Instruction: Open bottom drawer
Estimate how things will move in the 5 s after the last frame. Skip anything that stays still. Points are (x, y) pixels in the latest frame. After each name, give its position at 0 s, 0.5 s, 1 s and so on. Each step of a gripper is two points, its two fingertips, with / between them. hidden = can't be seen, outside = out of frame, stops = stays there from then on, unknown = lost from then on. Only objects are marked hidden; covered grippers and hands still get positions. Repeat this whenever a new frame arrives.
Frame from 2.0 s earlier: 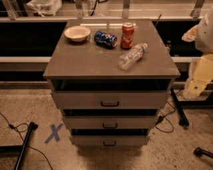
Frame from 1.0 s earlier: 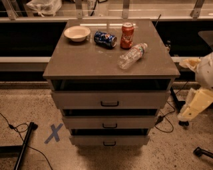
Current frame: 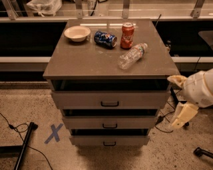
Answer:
robot gripper with yellow fingers: (168, 78)/(172, 128) (165, 84)/(168, 131) (162, 90)/(165, 134) (160, 96)/(165, 139) (159, 102)/(166, 145) (156, 109)/(164, 150) (150, 116)/(156, 154) (148, 121)/(153, 158) (145, 125)/(149, 159) (142, 127)/(146, 160) (140, 131)/(144, 162)

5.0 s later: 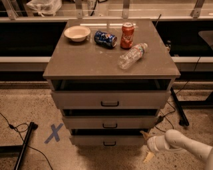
grey drawer with black handle: (110, 137) (110, 137) (110, 137) (110, 137) (110, 138) (110, 142) (110, 147) stops
robot gripper with yellow fingers: (140, 131)/(144, 162) (138, 132)/(142, 162) (136, 133)/(139, 161) (134, 134)/(135, 154) (132, 135)/(132, 151) (132, 144)/(133, 158) (131, 153)/(133, 166) (132, 147)/(134, 169) (134, 143)/(139, 169) (133, 140)/(137, 169) (132, 137)/(137, 169)

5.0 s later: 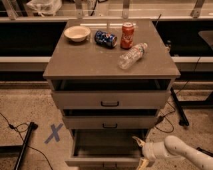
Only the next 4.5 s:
robot gripper with yellow fingers: (132, 137)/(137, 169) (129, 143)/(131, 164) (128, 147)/(128, 152) (129, 146)/(129, 147) (130, 147)/(130, 148) (132, 150)/(132, 152) (132, 157)/(133, 159) stops

